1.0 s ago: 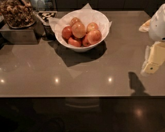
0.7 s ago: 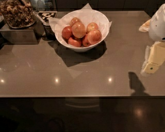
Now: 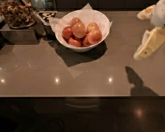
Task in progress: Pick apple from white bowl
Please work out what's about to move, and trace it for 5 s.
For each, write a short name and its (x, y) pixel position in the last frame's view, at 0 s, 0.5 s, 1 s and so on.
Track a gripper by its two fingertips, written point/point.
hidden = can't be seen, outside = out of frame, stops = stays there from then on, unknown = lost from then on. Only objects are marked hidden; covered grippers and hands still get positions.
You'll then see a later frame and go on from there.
robot gripper: (136, 57)/(138, 16) (126, 38)/(131, 4) (120, 32)/(127, 0) (115, 33)/(121, 1) (104, 34)/(112, 2) (100, 35)/(106, 5) (96, 33)/(101, 7) (92, 32)/(97, 11) (85, 33)/(88, 13) (78, 33)/(79, 14) (75, 33)/(76, 15)

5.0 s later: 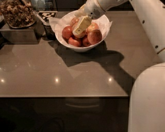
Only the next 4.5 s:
red-yellow apple: (79, 30) (79, 30) (79, 30) (79, 30) (79, 30) (79, 30) (79, 31) (82, 26) (86, 20) (90, 17)
robot gripper: (75, 33)/(76, 15) (75, 35)/(76, 17) (76, 37)/(76, 19) (74, 36)/(74, 22) (73, 36)/(74, 24) (73, 35)/(73, 24) (72, 35)/(73, 24) (76, 29)/(76, 19) (80, 24)/(78, 14) (85, 20)/(83, 9)

